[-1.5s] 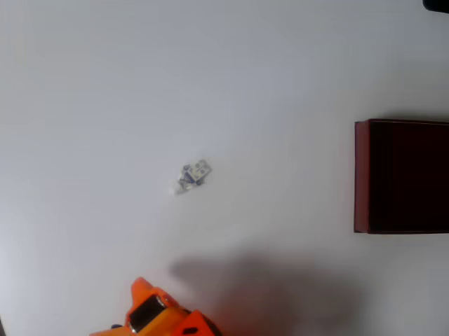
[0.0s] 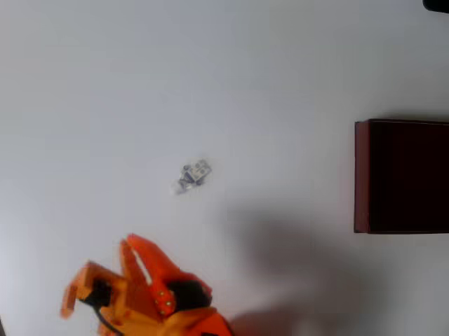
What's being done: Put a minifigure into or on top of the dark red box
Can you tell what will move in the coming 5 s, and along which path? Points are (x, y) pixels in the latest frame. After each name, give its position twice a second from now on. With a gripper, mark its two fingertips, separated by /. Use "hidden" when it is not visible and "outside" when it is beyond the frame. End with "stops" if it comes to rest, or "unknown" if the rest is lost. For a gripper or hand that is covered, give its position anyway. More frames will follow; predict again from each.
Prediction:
white minifigure: (191, 177) (191, 177) (191, 177) (191, 177) hidden hidden hidden hidden hidden (407, 181) (405, 181)
orange robot gripper: (123, 241)/(130, 236) (146, 242)/(163, 246) (161, 234)/(188, 251) (165, 201)/(191, 223) (177, 181)/(195, 199) (180, 169)/(194, 183) (178, 162)/(189, 173) (252, 178)/(263, 187) (325, 194)/(337, 201) (388, 188)/(409, 197) (380, 190)/(413, 187)

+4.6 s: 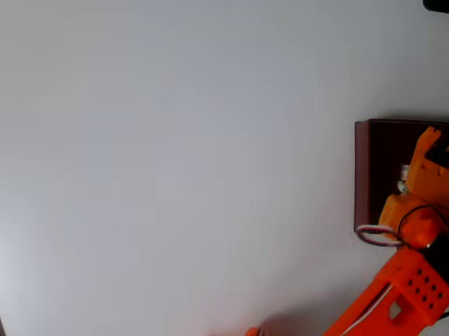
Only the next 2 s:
orange robot gripper: (401, 186)/(423, 195) (375, 191)/(410, 186) (297, 219)/(321, 214) (218, 247)/(232, 241) (156, 269)/(160, 264)

